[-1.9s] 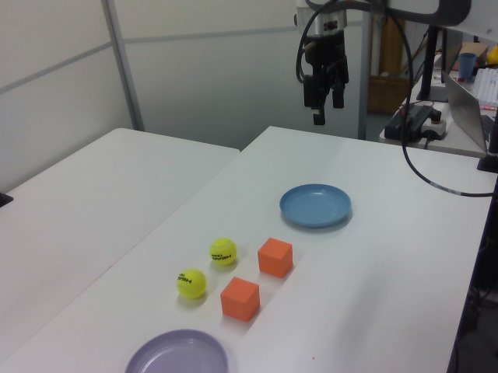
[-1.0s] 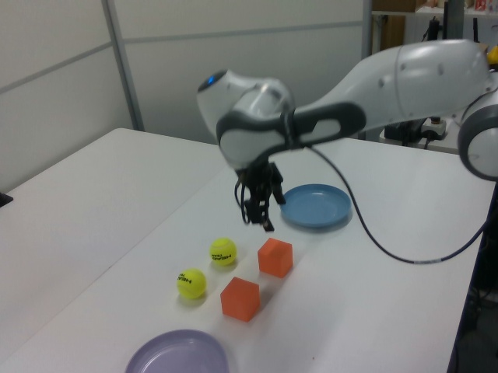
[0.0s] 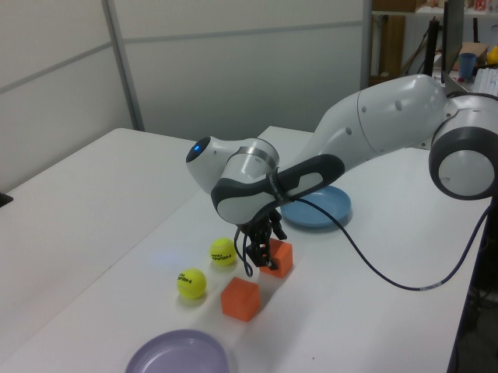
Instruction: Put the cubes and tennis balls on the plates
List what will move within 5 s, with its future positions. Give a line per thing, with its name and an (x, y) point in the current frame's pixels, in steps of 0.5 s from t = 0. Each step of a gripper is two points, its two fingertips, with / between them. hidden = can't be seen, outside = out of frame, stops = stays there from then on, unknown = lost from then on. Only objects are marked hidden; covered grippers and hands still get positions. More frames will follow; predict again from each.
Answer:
orange cube: (275, 257) (271, 234) (308, 192) (303, 199) (301, 202) (301, 202) (301, 202) hidden hidden (301, 202) (301, 202)
orange cube: (240, 299) (240, 299) (240, 299) (240, 299) (240, 299) (240, 299) (240, 299) (240, 299) (242, 276) (286, 216) (316, 196)
gripper: (285, 239)/(276, 267) (276, 237)/(270, 256) (315, 183)/(306, 199) (308, 177)/(294, 198) (286, 175)/(267, 196) (256, 232)/(240, 259) (247, 270)/(234, 302) (250, 281)/(240, 313) (242, 267)/(232, 288) (298, 192)/(287, 209) (329, 192)/(319, 210)

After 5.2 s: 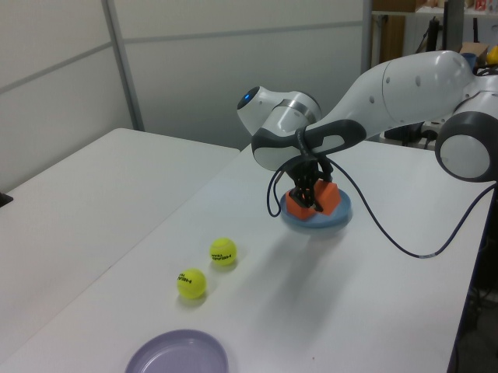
yellow tennis ball: (223, 252) (223, 252) (223, 252) (223, 252) (228, 254) (237, 258) (254, 265) (269, 270) (289, 271) (298, 274) (299, 275)
gripper: (334, 191)/(322, 209) (337, 180)/(320, 205) (281, 195)/(264, 220) (234, 222)/(219, 248) (220, 241)/(210, 268) (218, 251)/(213, 265) (234, 232)/(224, 257) (271, 228)/(262, 259) (289, 247)/(286, 280) (311, 245)/(311, 279) (321, 257)/(323, 290)

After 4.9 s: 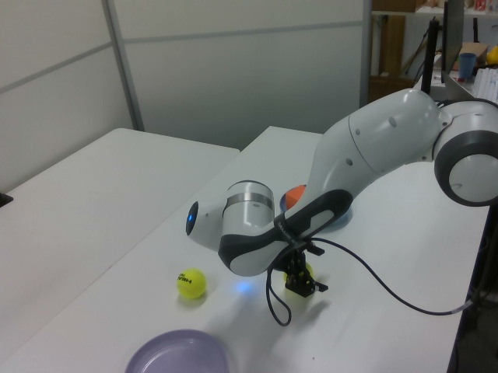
yellow tennis ball: (299, 275) (299, 273) (281, 267) (214, 294) (209, 362) (201, 361) (208, 364) stops
yellow tennis ball: (191, 284) (191, 284) (191, 284) (191, 284) hidden hidden (191, 284) (191, 284) (195, 283) (190, 280) (174, 282)
gripper: (323, 254)/(326, 288) (308, 262)/(310, 293) (296, 265)/(297, 286) (211, 283)/(210, 307) (211, 341)/outside (204, 329)/outside (183, 261)/(170, 297) (186, 261)/(173, 294) (207, 264)/(197, 297) (207, 271)/(200, 294) (178, 269)/(168, 292)

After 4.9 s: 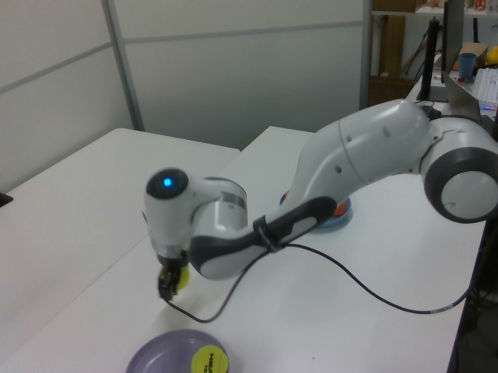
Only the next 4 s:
yellow tennis ball: (174, 277) (174, 311) (186, 336) (189, 341) stops
gripper: (184, 269)/(174, 292) (185, 301)/(176, 328) (197, 317)/(187, 354) (193, 250)/(177, 285) (252, 167)/(235, 192) (267, 152)/(249, 175) (282, 141)/(262, 163) stops

